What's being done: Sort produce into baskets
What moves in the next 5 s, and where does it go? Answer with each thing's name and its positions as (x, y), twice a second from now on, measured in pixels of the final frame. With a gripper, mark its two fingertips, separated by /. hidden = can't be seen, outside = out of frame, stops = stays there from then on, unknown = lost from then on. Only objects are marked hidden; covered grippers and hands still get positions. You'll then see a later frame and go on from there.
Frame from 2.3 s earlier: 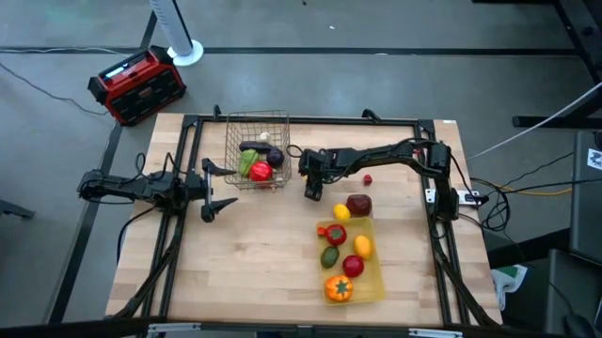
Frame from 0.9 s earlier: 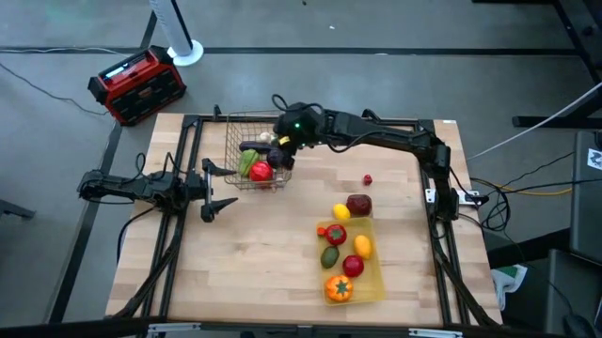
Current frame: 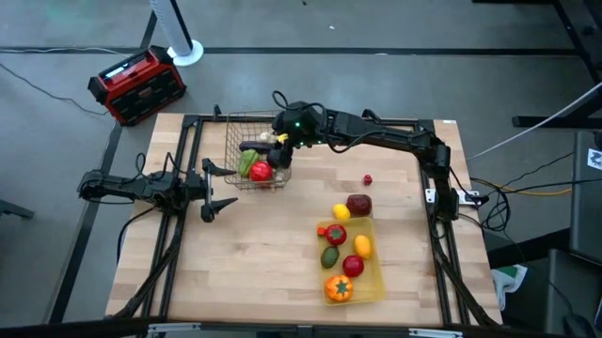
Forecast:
robot's right gripper: (269, 143)/(275, 132) (301, 170)/(305, 158) (329, 199)/(331, 187) (346, 198)/(349, 186) (344, 194)/(348, 181) (347, 198)/(352, 185) (358, 211)/(365, 191) (353, 207)/(360, 185) (354, 208)/(360, 185) (356, 211)/(361, 188) (365, 213)/(369, 190)

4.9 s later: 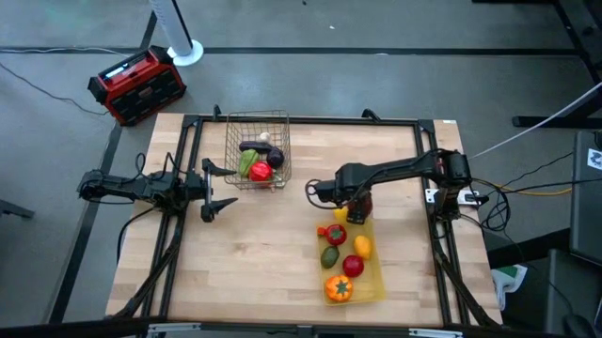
dark red apple: (359, 206) hidden hidden hidden hidden hidden hidden hidden hidden (350, 258) (350, 258)
round red fruit: (353, 266) (352, 269) (352, 269) (352, 269) hidden hidden hidden (359, 275) (363, 282) (367, 289) (367, 289)
robot's right gripper: (361, 211)/(365, 188) (365, 215)/(369, 193) (365, 211)/(369, 194) (358, 207)/(364, 189) (350, 243)/(354, 222) (344, 274)/(345, 253) (343, 271)/(344, 250) (349, 267)/(350, 243) (345, 225)/(348, 202) (336, 206)/(346, 188) (332, 208)/(345, 194)

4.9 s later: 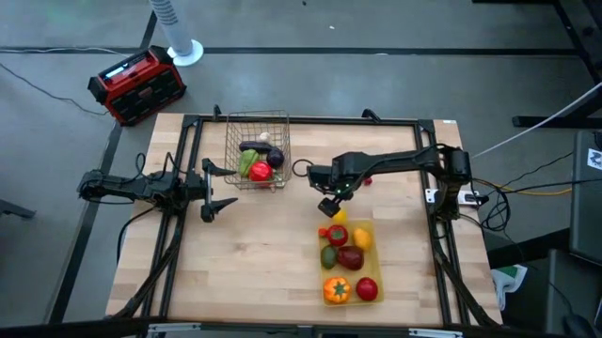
robot's right gripper: (332, 207)/(346, 193) (330, 213)/(345, 201) (331, 217)/(345, 205) (336, 218)/(347, 208) (335, 216)/(343, 208) (332, 208)/(340, 199) (330, 214)/(337, 204) (327, 240)/(332, 227) (326, 252)/(329, 238) (326, 258)/(329, 244) (327, 261)/(332, 242)

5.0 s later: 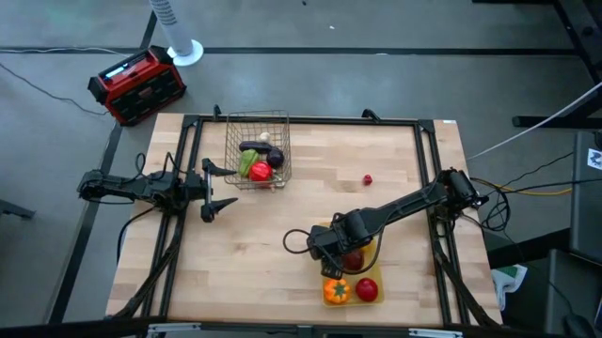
small red berry: (368, 179) (368, 179) hidden (368, 179) (368, 179) hidden hidden hidden hidden hidden (290, 147)
robot's right gripper: (327, 261)/(331, 242) (334, 255)/(341, 233) (355, 215)/(363, 193) (356, 183)/(366, 163) (359, 181)/(372, 169) (364, 183)/(377, 170) (363, 184)/(373, 174) (363, 183)/(370, 177) (348, 183)/(354, 179) (309, 154)/(313, 150) (286, 149)/(289, 142)

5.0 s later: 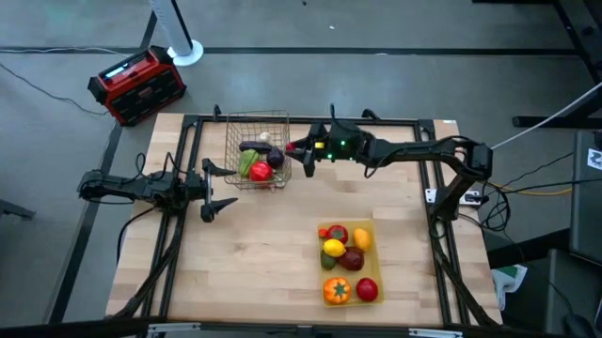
small red berry: (290, 147) (286, 153) (283, 158) (283, 157) (284, 156) (282, 162) (278, 172) stops
robot's right gripper: (286, 149)/(289, 142) (278, 163)/(281, 156) (278, 162)/(282, 156) (281, 157)/(286, 152) (281, 157)/(286, 152) (279, 158)/(287, 151) (277, 161)/(286, 153) (282, 157)/(286, 146) (342, 146)/(343, 139) (382, 159)/(382, 158) (387, 174)/(387, 173)

